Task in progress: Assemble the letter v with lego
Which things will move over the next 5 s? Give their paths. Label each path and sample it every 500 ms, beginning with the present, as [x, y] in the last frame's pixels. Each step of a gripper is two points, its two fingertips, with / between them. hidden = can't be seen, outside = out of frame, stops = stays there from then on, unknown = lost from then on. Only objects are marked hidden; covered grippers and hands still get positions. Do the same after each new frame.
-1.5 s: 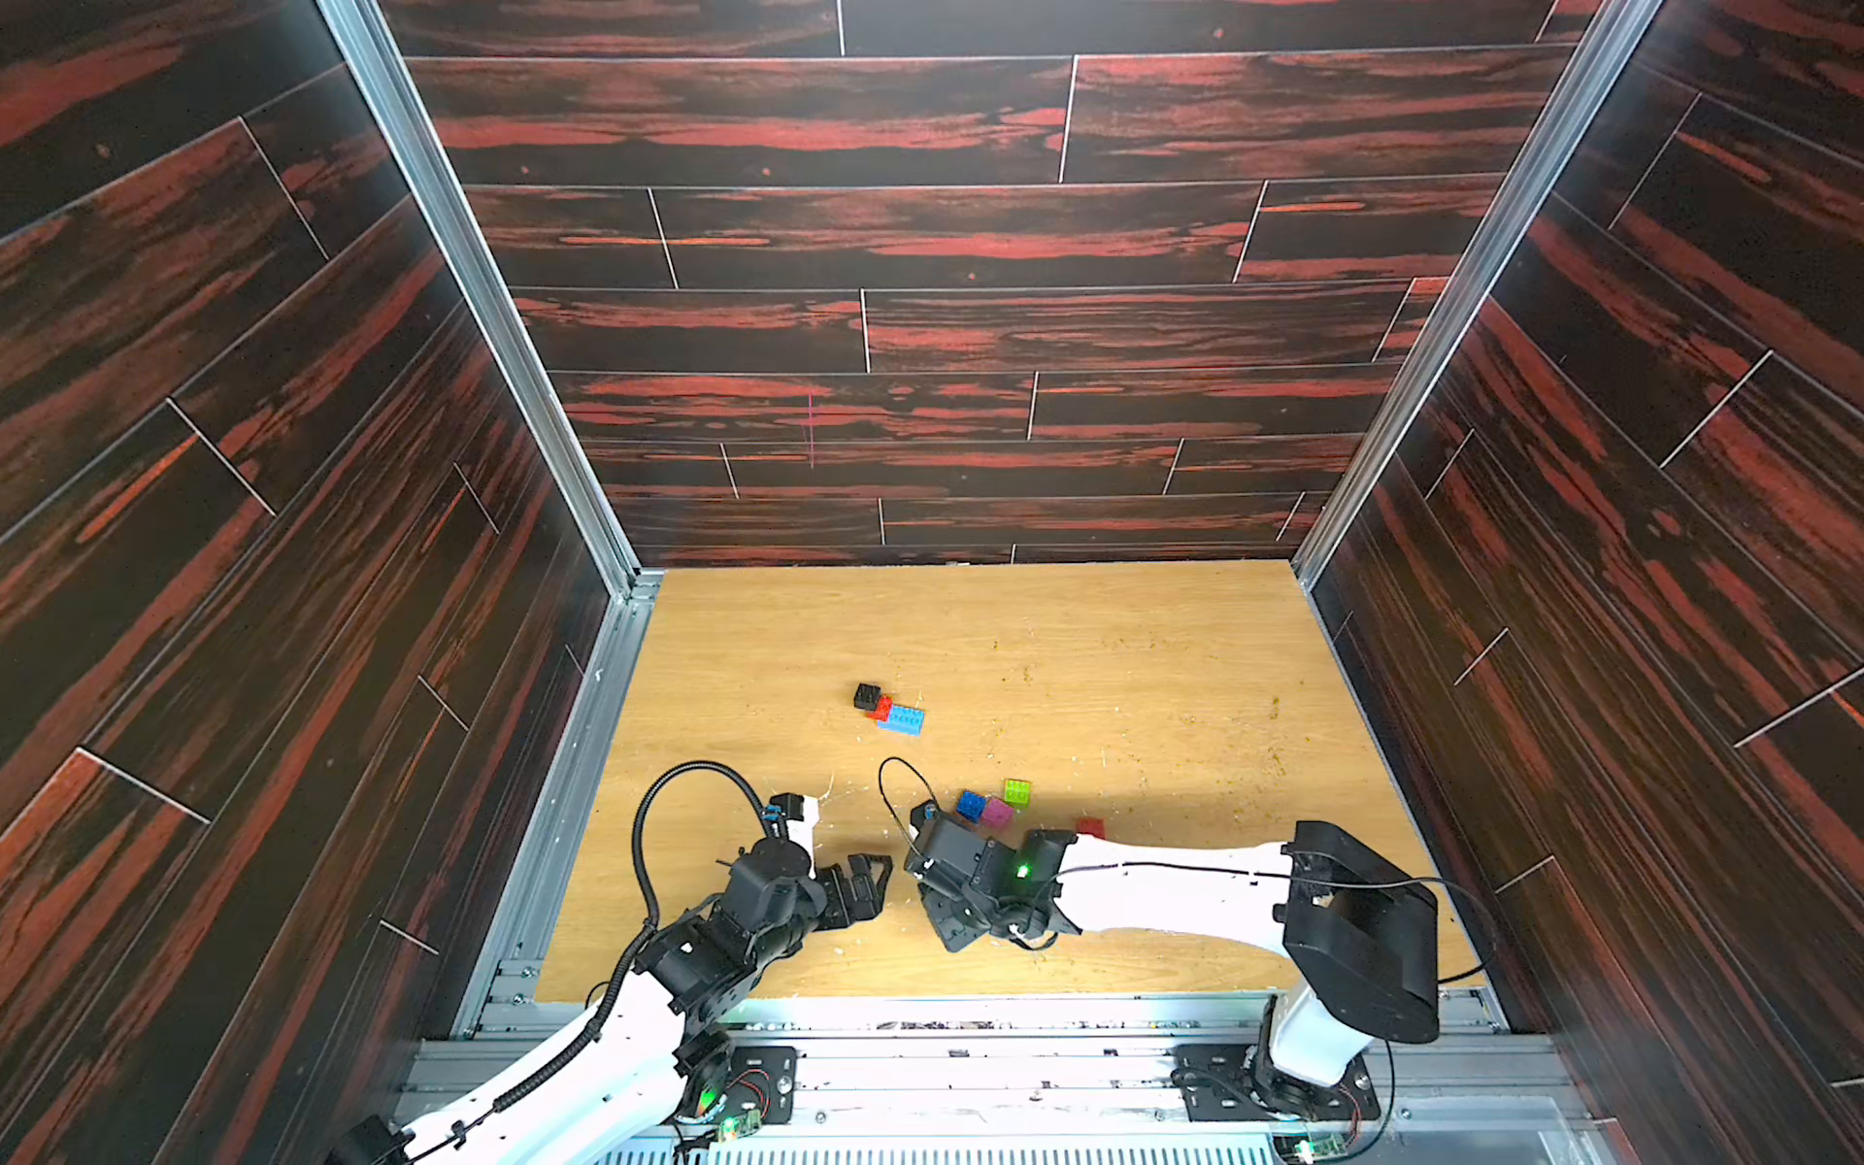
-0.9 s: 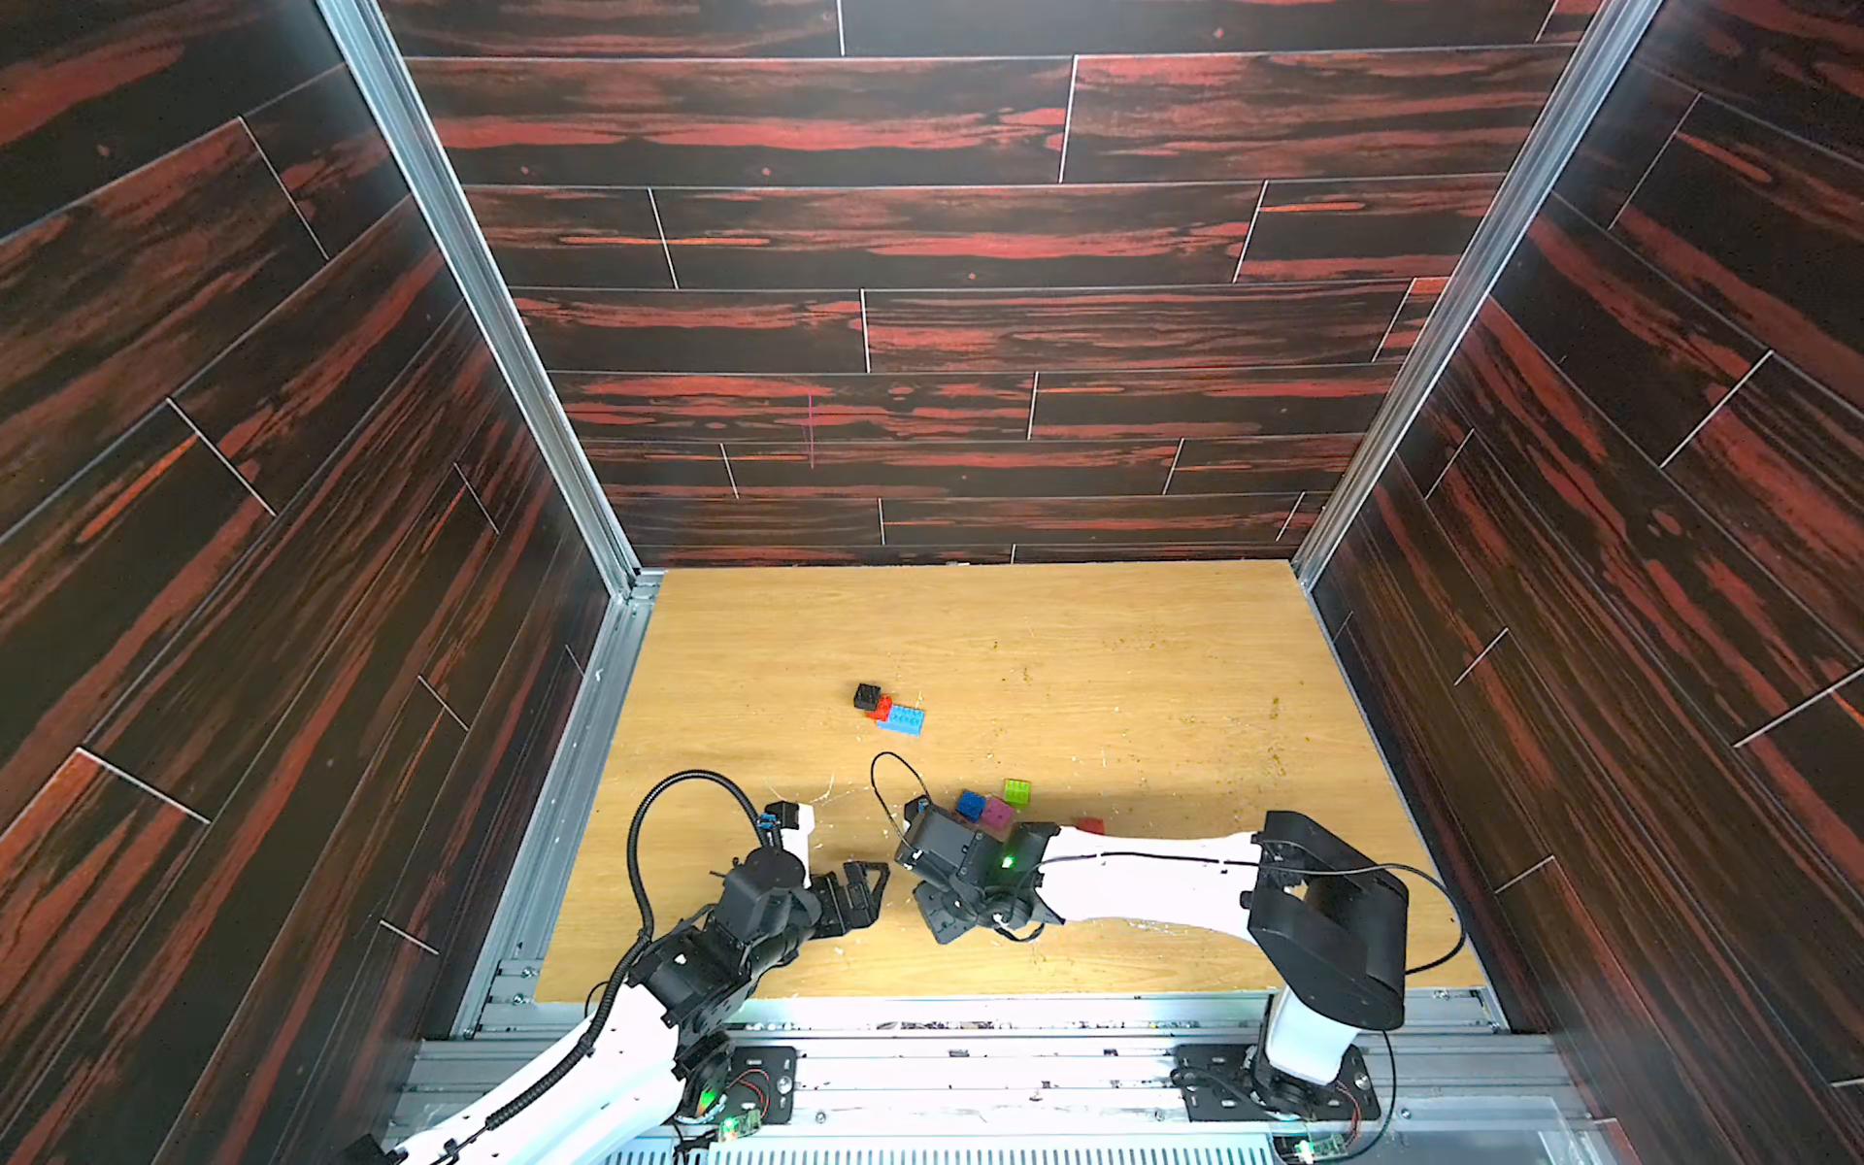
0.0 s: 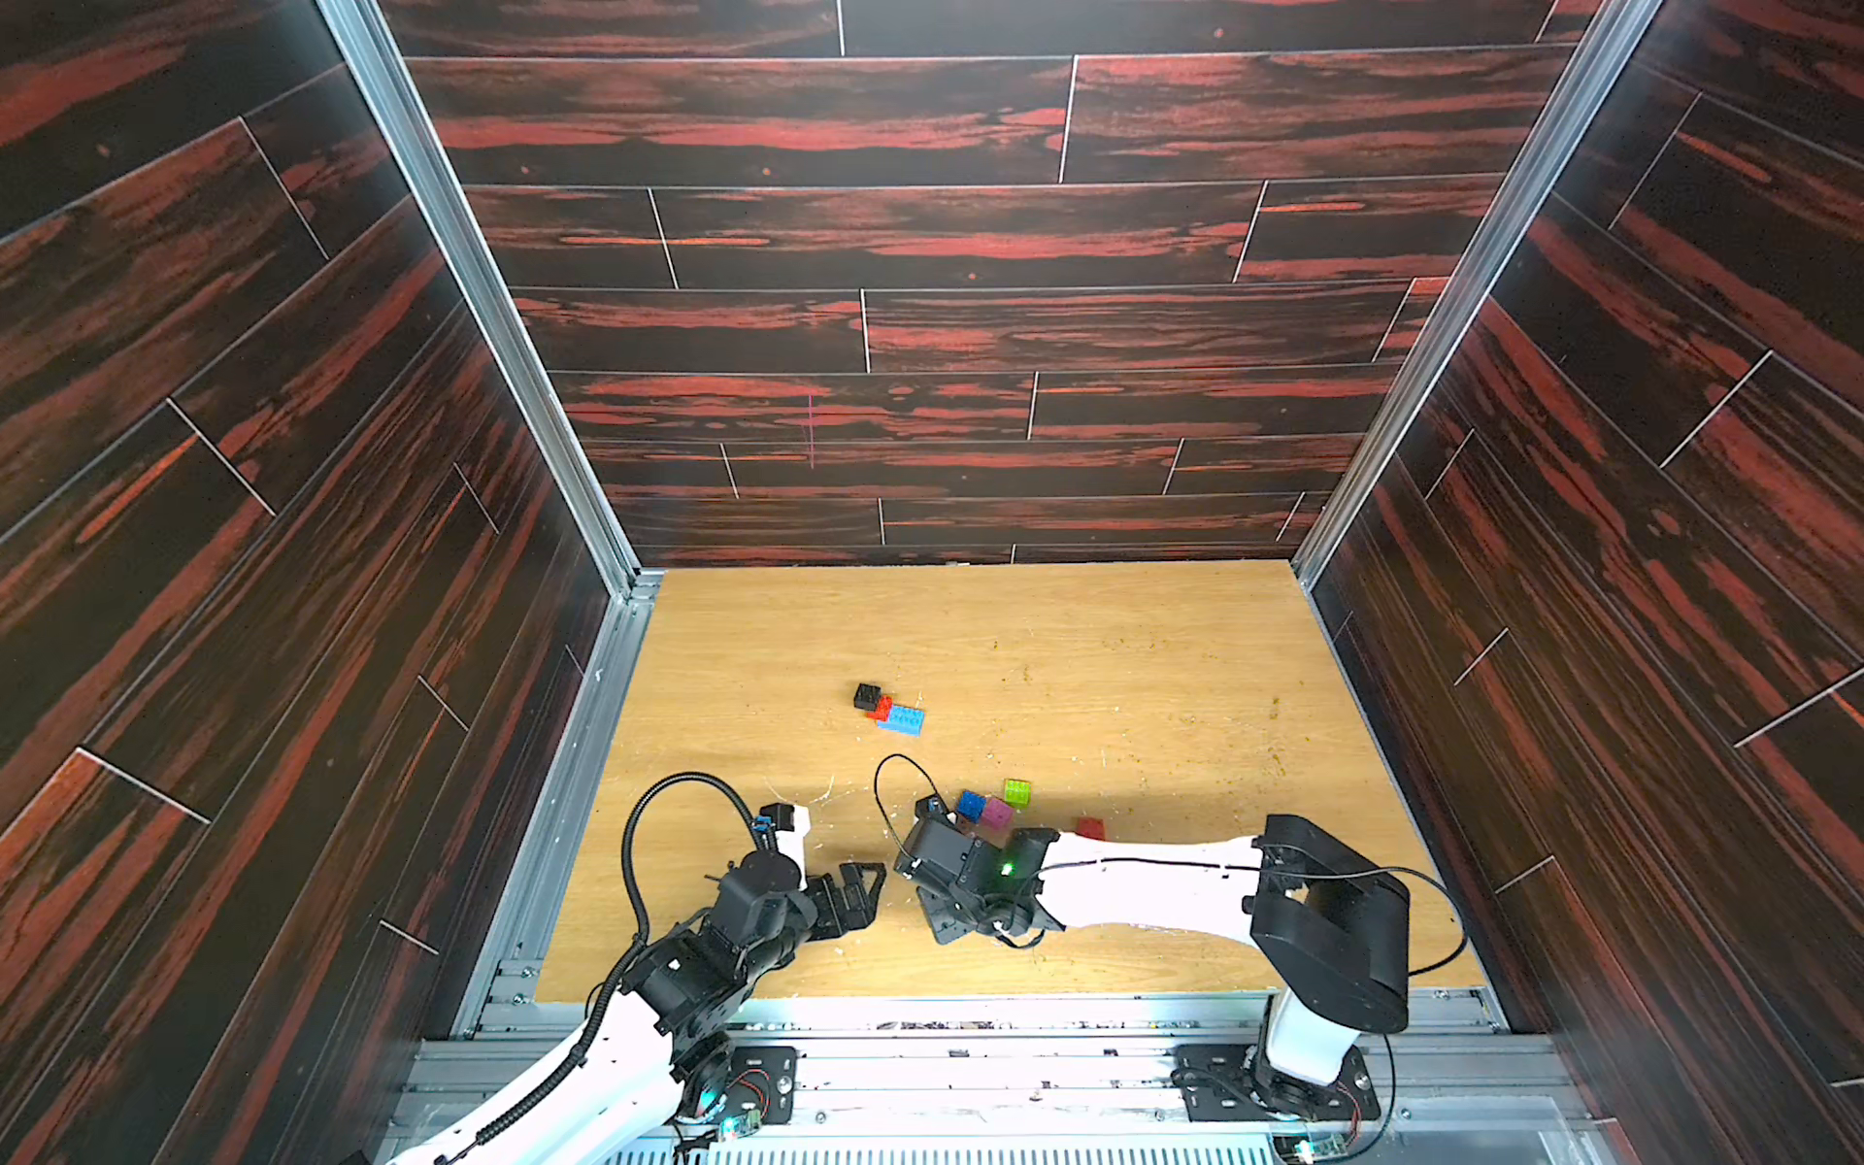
small red and black lego piece: hidden hidden hidden hidden [888, 874] [865, 845] stops
left gripper: [882, 868]/[874, 917] [881, 869]/[871, 919] [880, 871]/[868, 920] [872, 871]/[862, 920] [865, 871]/[856, 920] [842, 862]/[845, 912] [850, 853]/[859, 897] [856, 842]/[865, 882] [865, 833]/[871, 871] stops
right gripper: [941, 941]/[920, 900] [944, 947]/[923, 906] [947, 952]/[926, 912] [929, 936]/[904, 894] [912, 920]/[882, 877] [888, 882]/[865, 842] stops

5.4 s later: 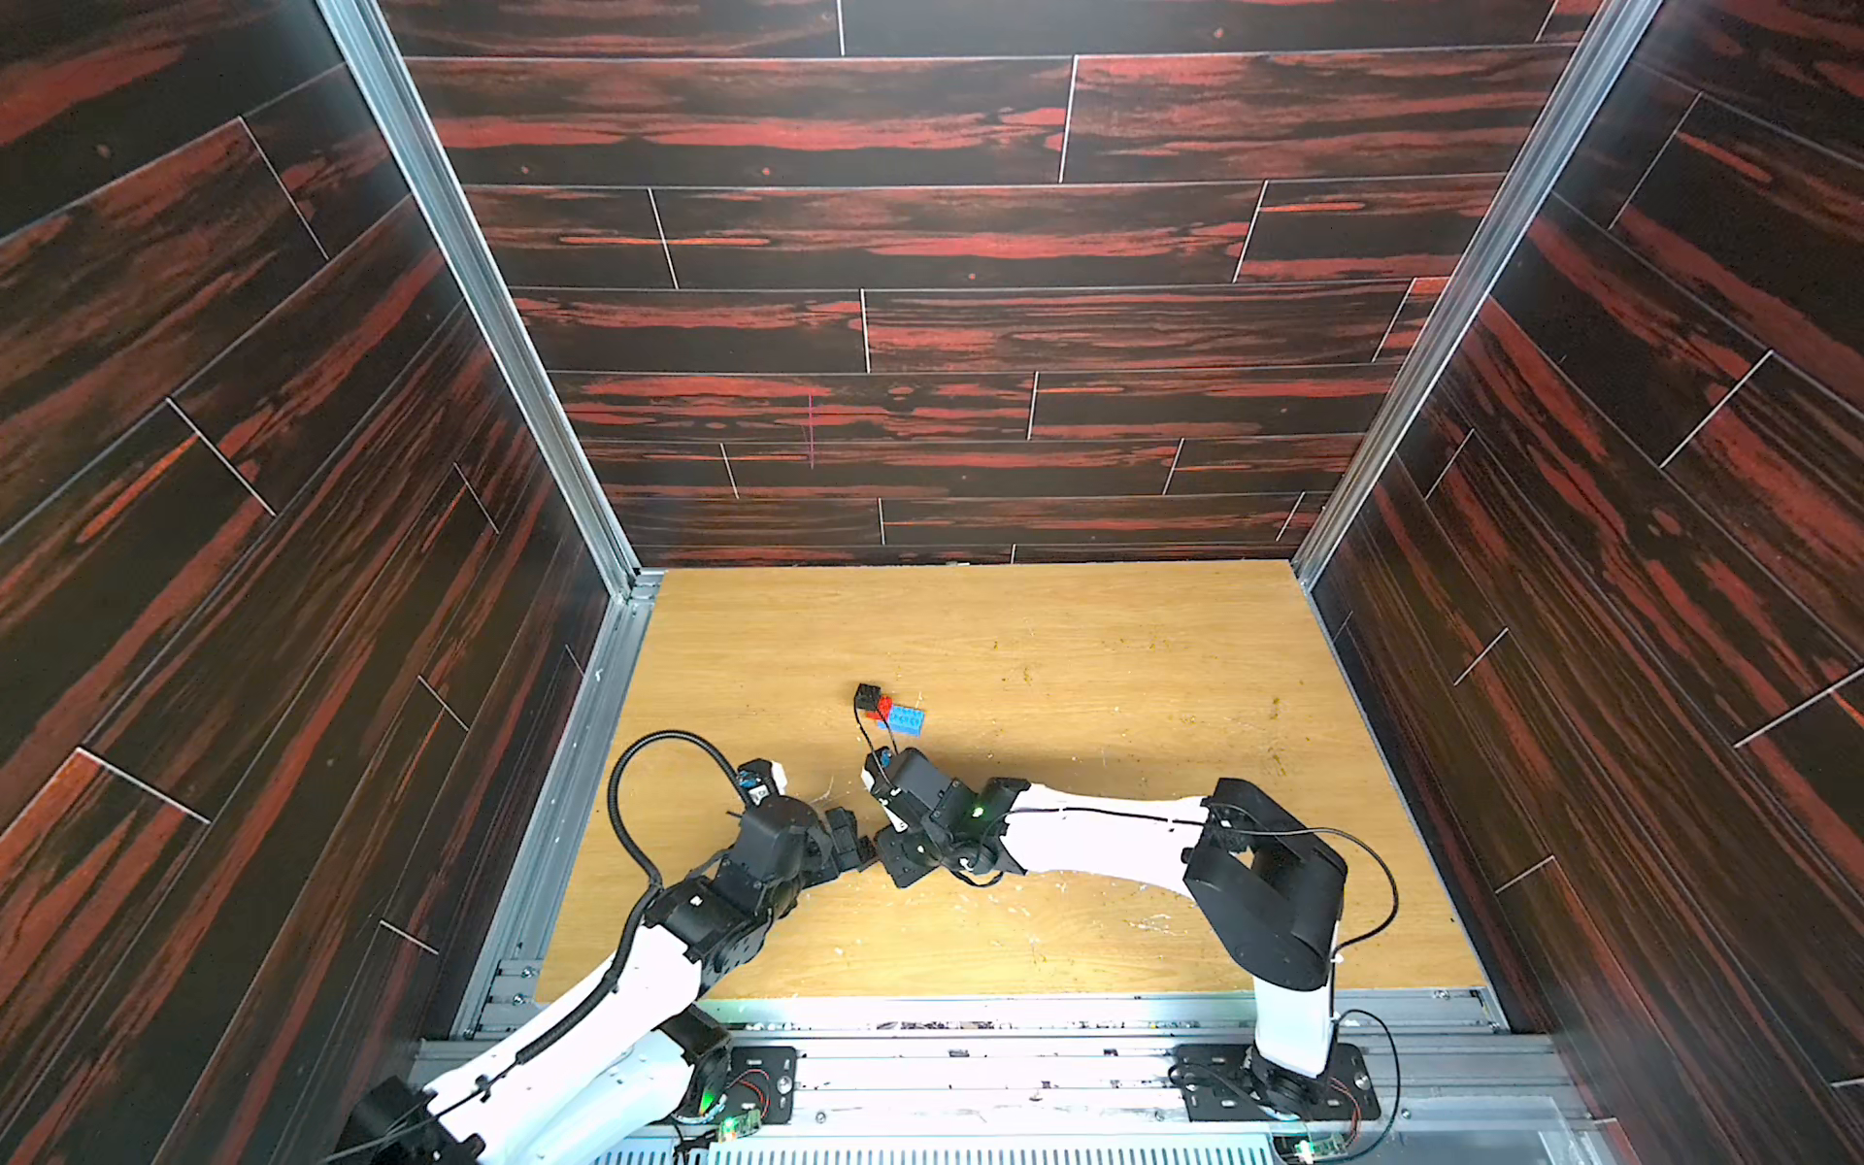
left gripper: [862, 836]/[868, 859] [851, 835]/[857, 866] [839, 834]/[847, 874] [830, 833]/[838, 880] [829, 835]/[836, 882] [826, 840]/[835, 887] [822, 842]/[832, 888] [816, 843]/[827, 890] [811, 846]/[821, 893] stops
right gripper: [897, 885]/[877, 845] [888, 887]/[867, 847] [878, 890]/[858, 849] [870, 893]/[850, 852] [866, 898]/[845, 857] [860, 898]/[839, 858] stops

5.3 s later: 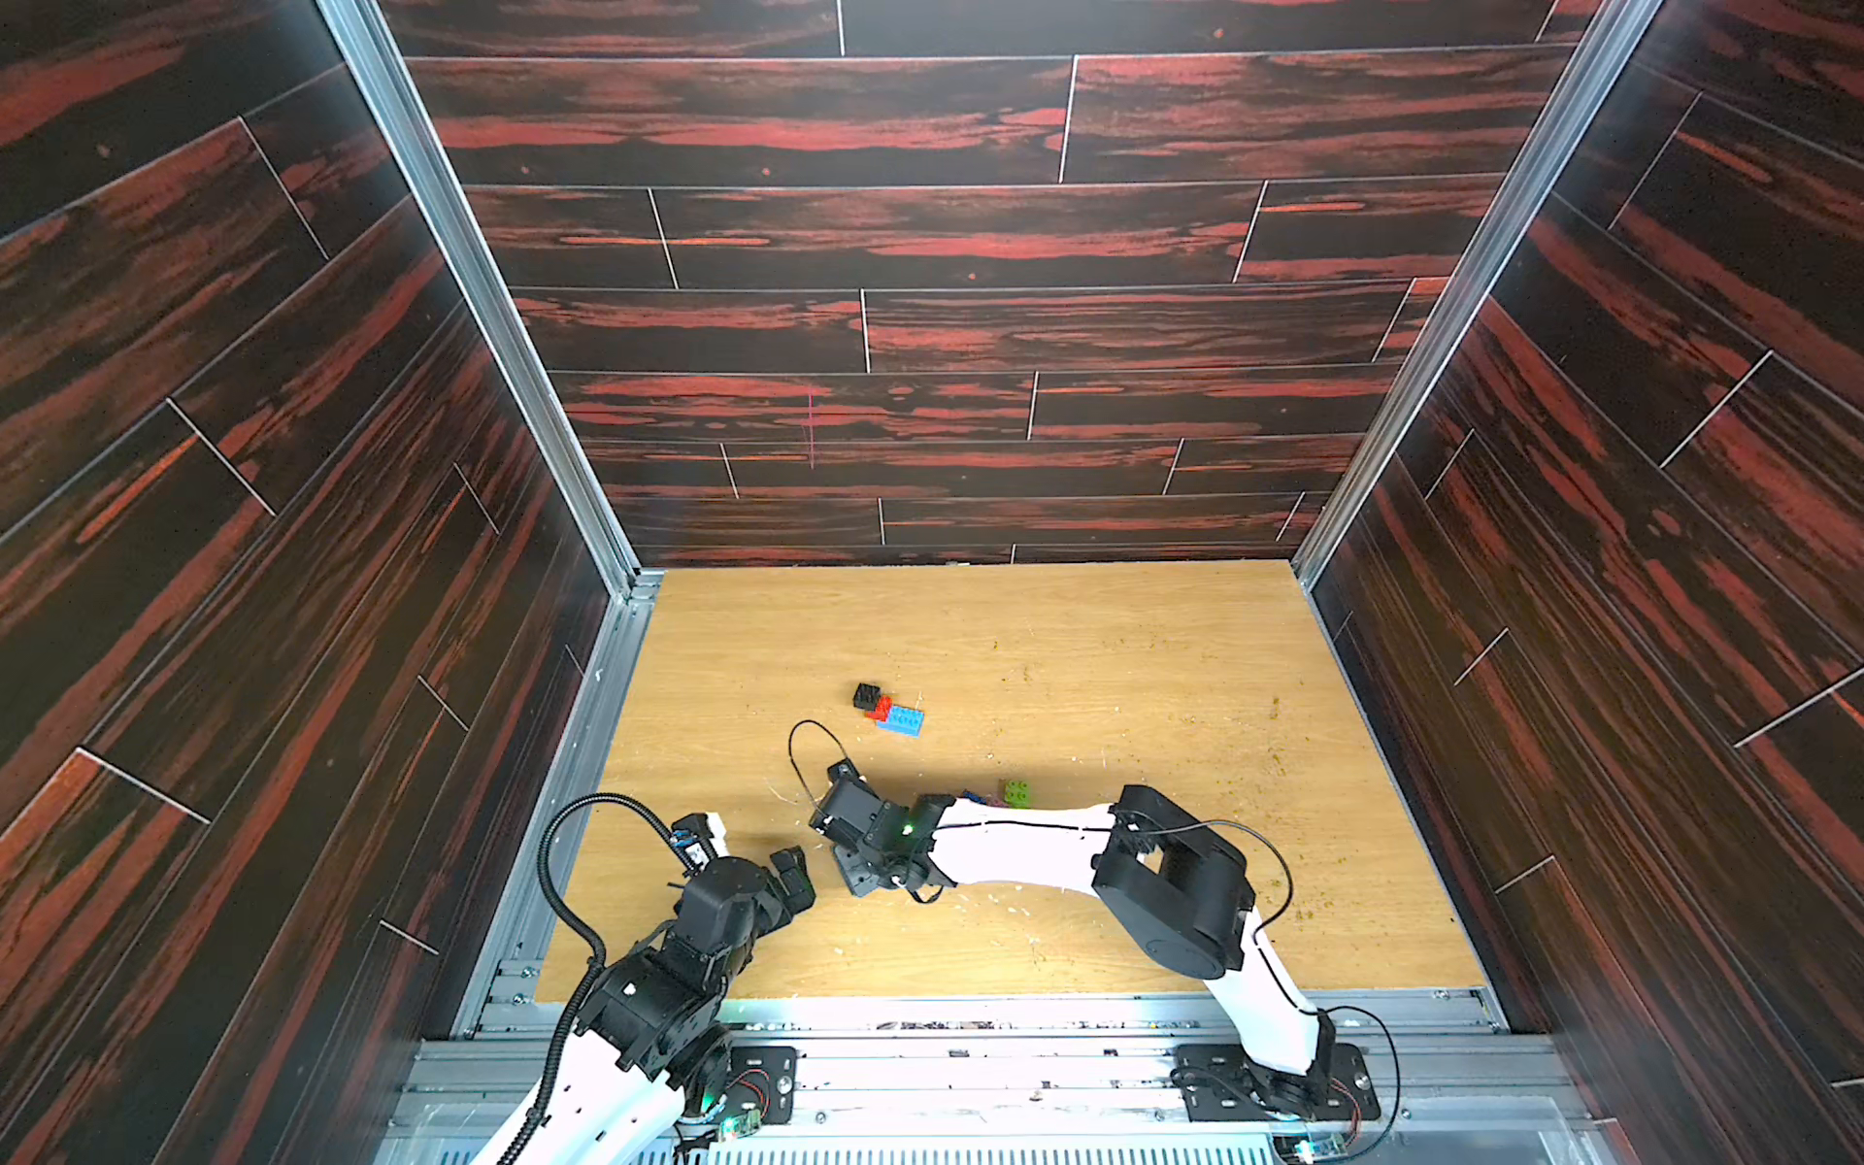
left gripper: [801, 850]/[813, 900] [801, 850]/[813, 900] [809, 834]/[823, 881] [817, 817]/[833, 862] [823, 789]/[841, 832] [826, 743]/[846, 784] [843, 727]/[859, 768] [856, 740]/[868, 781] [859, 746]/[868, 789] stops
right gripper: [856, 894]/[836, 853] [856, 891]/[836, 850] [893, 872]/[872, 831] [930, 853]/[908, 812] [952, 818]/[928, 780] [952, 760]/[924, 727] [941, 742]/[912, 709] stops

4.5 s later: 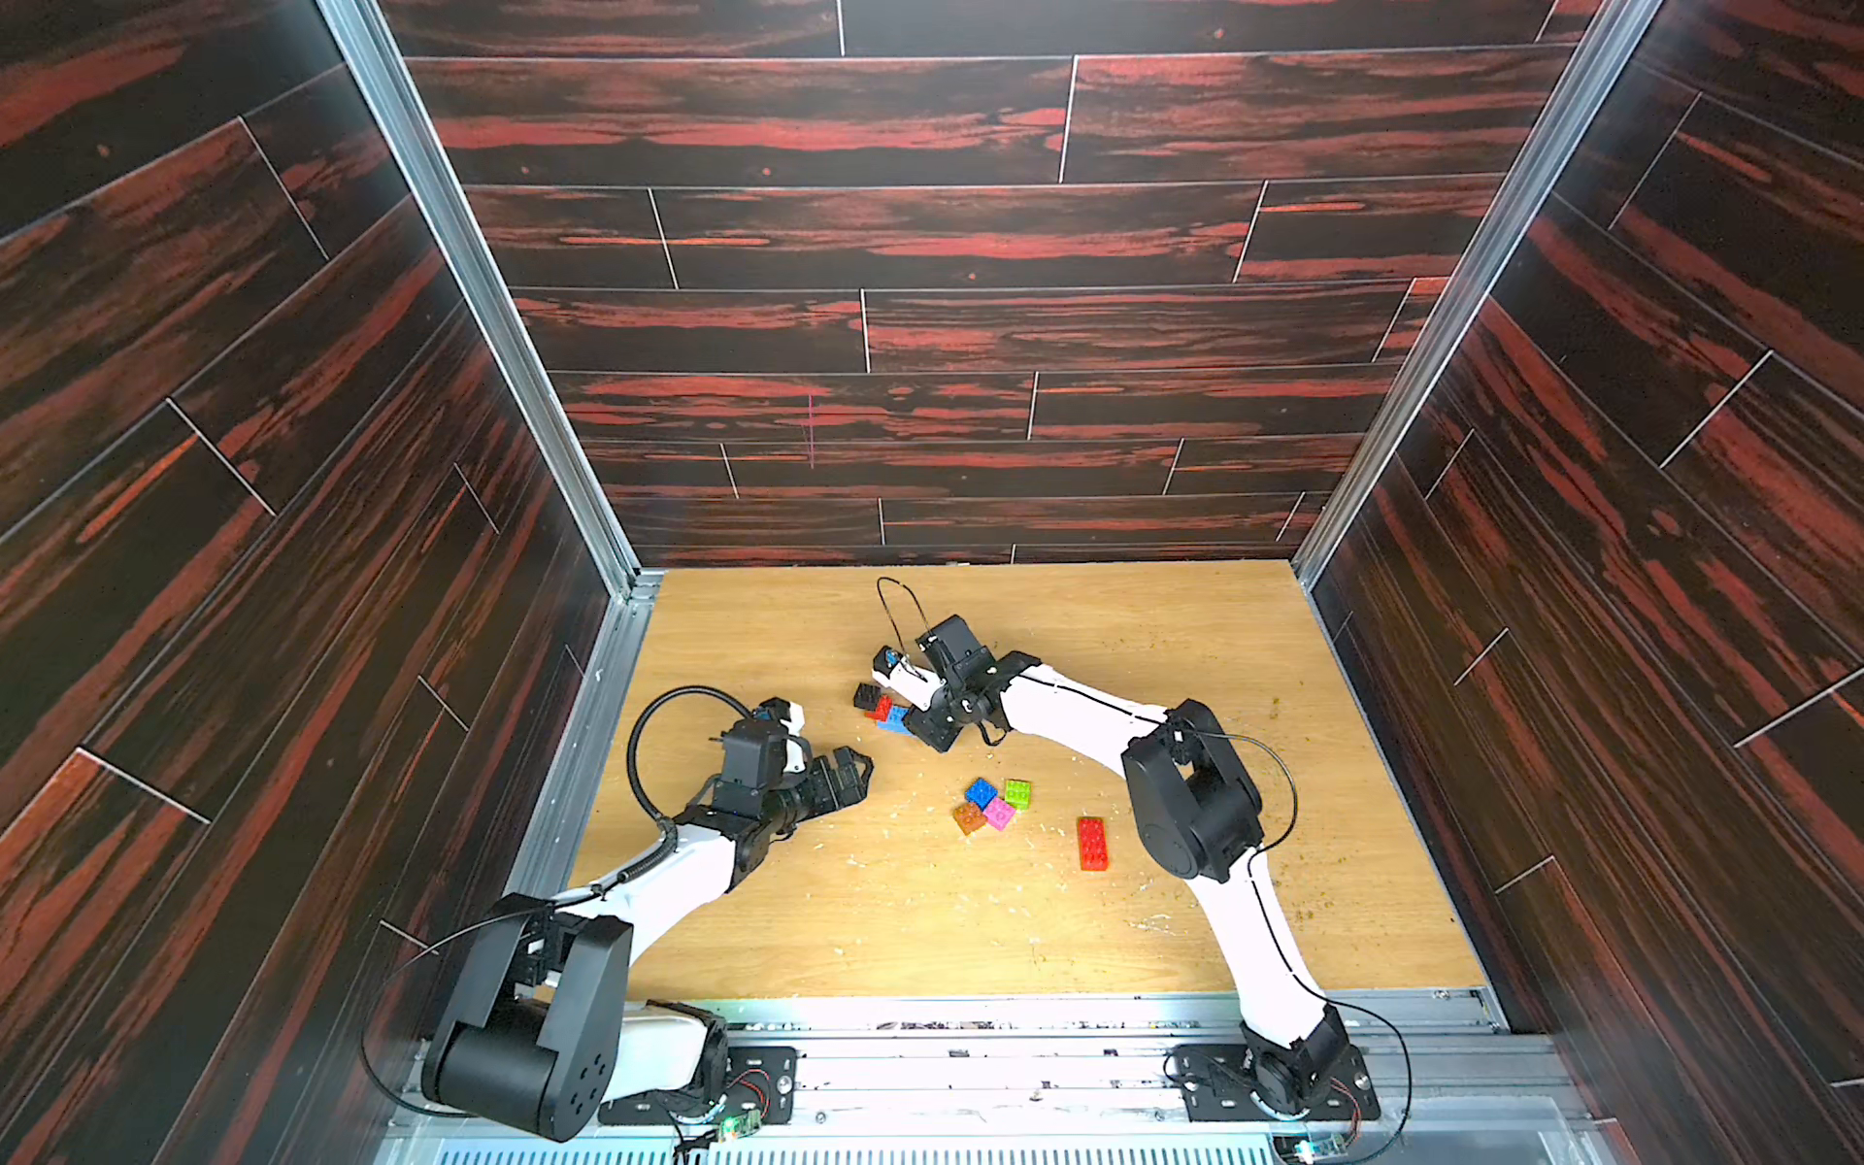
blue, red and black lego assembly: [888, 711] [890, 709] [891, 707] [891, 705] [891, 705] [891, 705] [891, 705] [891, 705] [873, 714] [850, 725] [838, 752]
right gripper: [938, 749]/[909, 719] [939, 745]/[910, 716] [940, 742]/[911, 713] [936, 740]/[908, 711] [929, 740]/[903, 711] [932, 741]/[906, 712] [935, 743]/[909, 714] [923, 745]/[897, 716] [906, 749]/[882, 722] [888, 754]/[868, 728] [879, 776]/[858, 752]

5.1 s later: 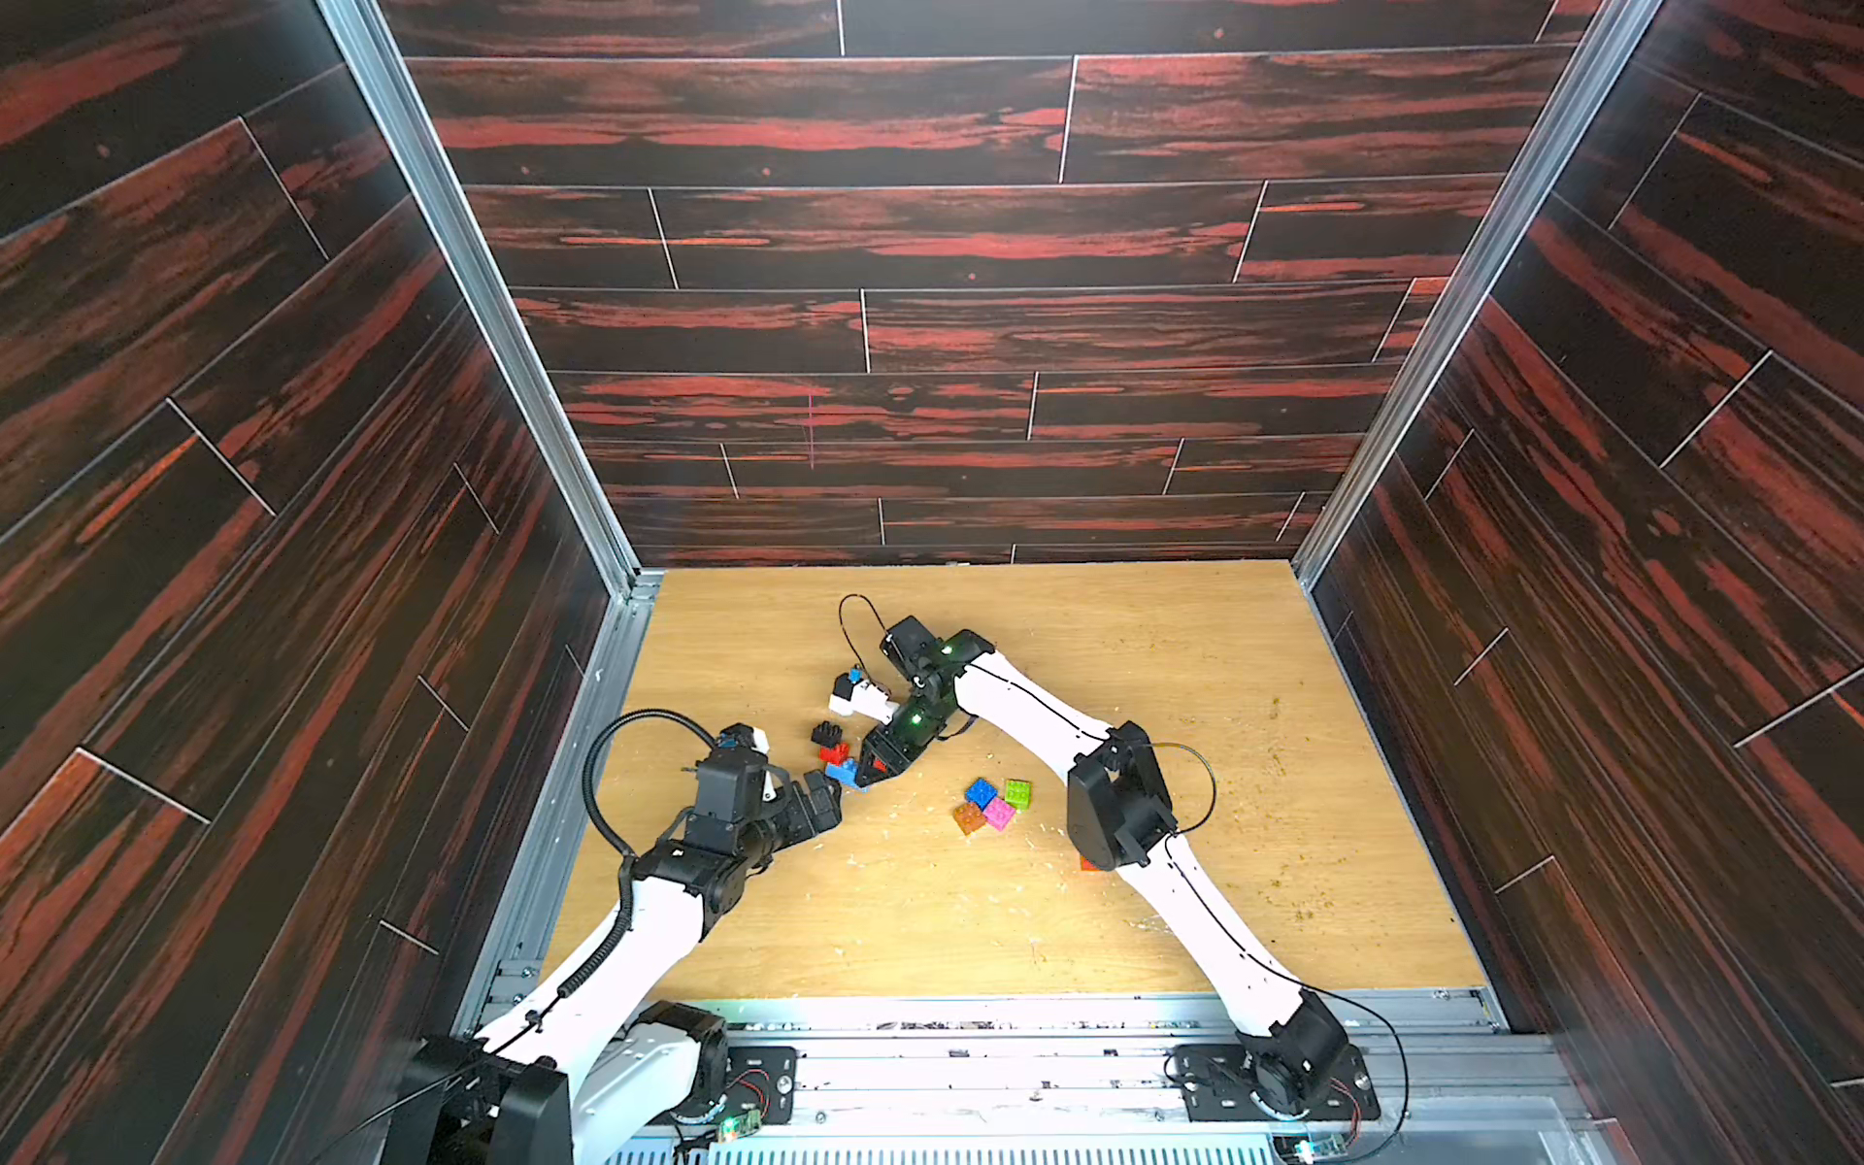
blue, red and black lego assembly: [836, 757] [838, 743] [842, 735] [848, 737] [848, 737] hidden hidden hidden [810, 716] stops
left gripper: [830, 778]/[839, 821] [830, 779]/[839, 825] [830, 782]/[839, 828] [849, 772]/[855, 818] [882, 749]/[885, 793] [897, 734]/[900, 775] [877, 716]/[885, 749] [882, 722]/[888, 757] [901, 737]/[907, 772] [907, 745]/[913, 781] [905, 749]/[910, 787]
right gripper: [877, 781]/[856, 757] [875, 770]/[854, 746] [878, 757]/[856, 728] [895, 722]/[871, 682] [922, 689]/[903, 644] [955, 708]/[941, 661] [990, 781]/[979, 731] [1046, 833]/[1043, 778] [1058, 858]/[1057, 807] [1062, 867]/[1063, 818] [1051, 849]/[1055, 803]

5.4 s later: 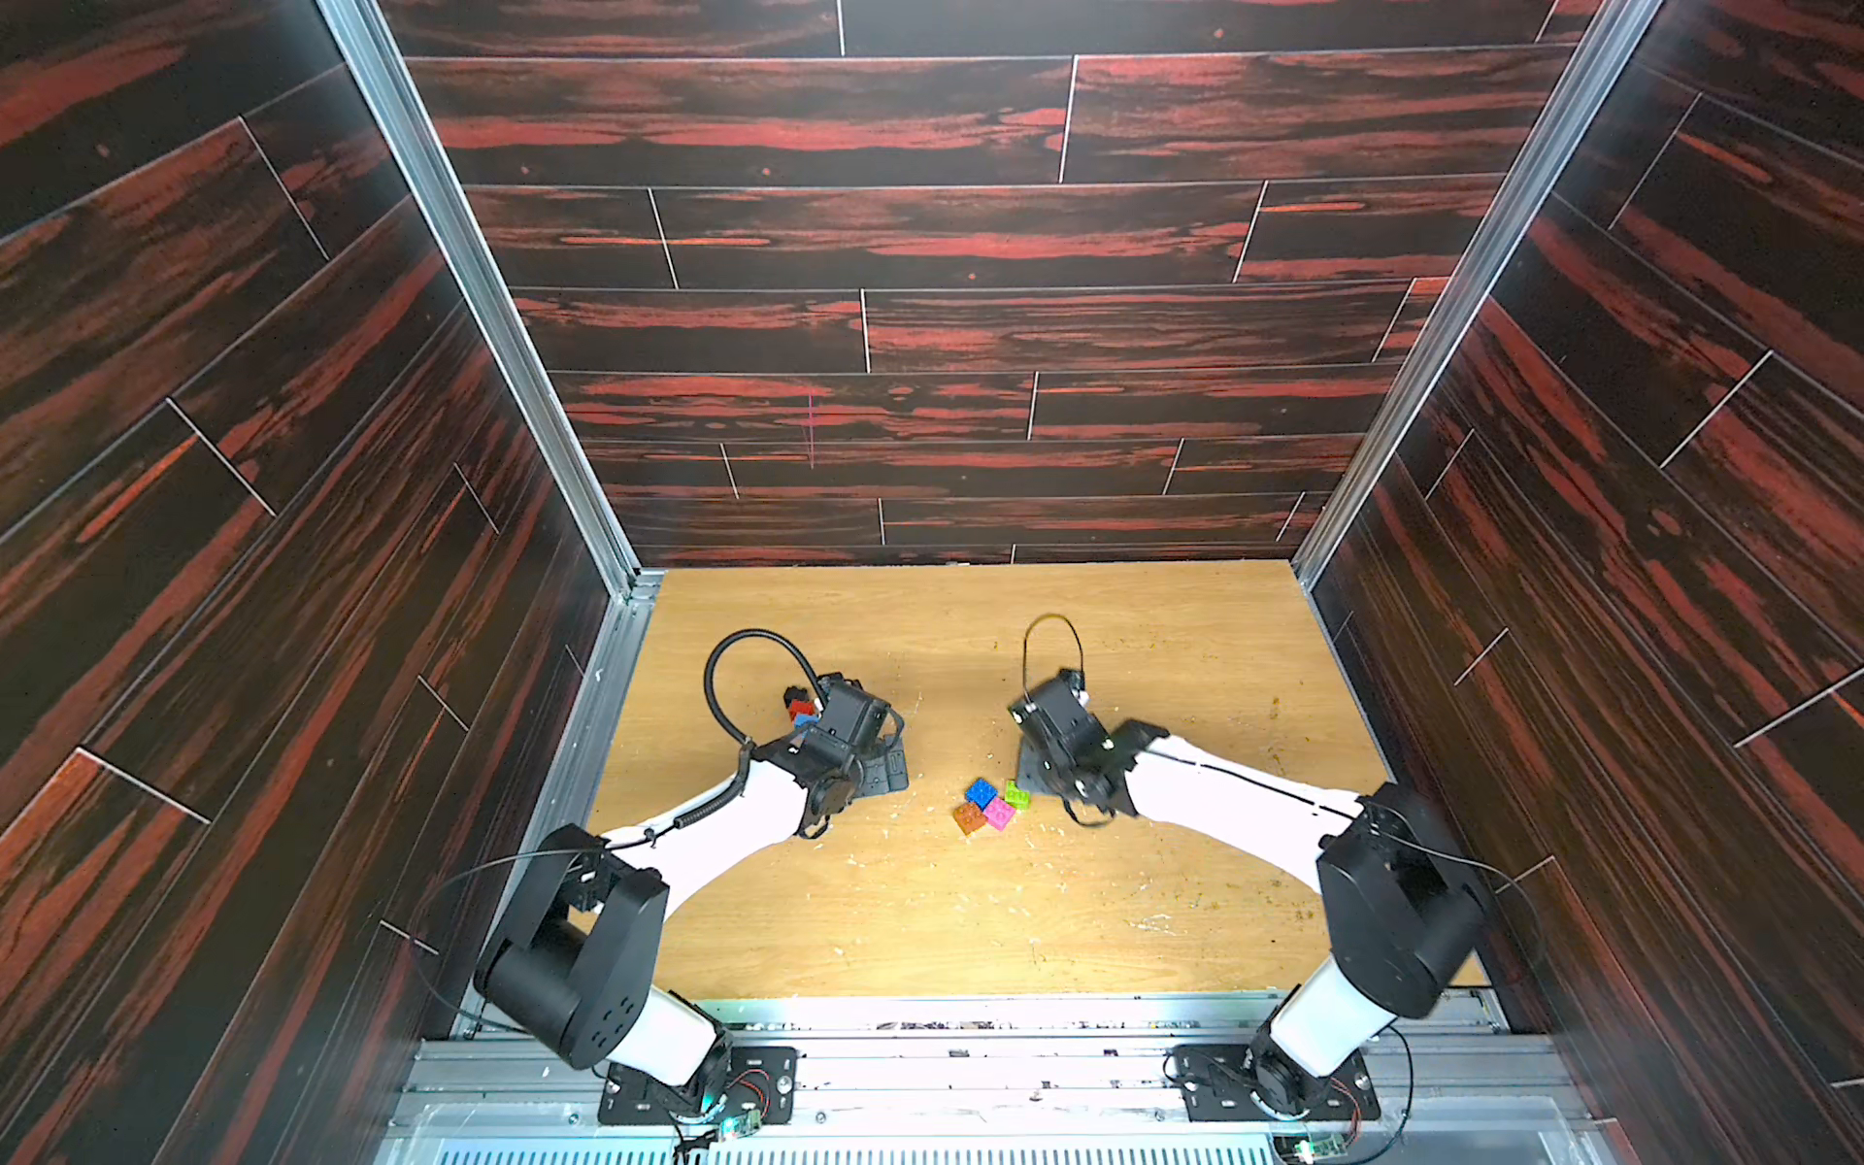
left gripper: [900, 751]/[906, 789] [895, 756]/[901, 794] [891, 760]/[897, 798] [891, 760]/[897, 798] [898, 765]/[902, 804] [935, 786]/[929, 836] [979, 815]/[958, 859] [992, 816]/[966, 854] [987, 821]/[961, 856] [999, 839]/[970, 877] [993, 845]/[964, 885]
right gripper: [1016, 786]/[1025, 743] [1004, 762]/[983, 720] [990, 743]/[948, 702] [979, 747]/[940, 701] [983, 750]/[940, 696] [990, 728]/[964, 693] [1016, 778]/[1025, 728] [1035, 812]/[1041, 760] [1040, 824]/[1046, 772] stops

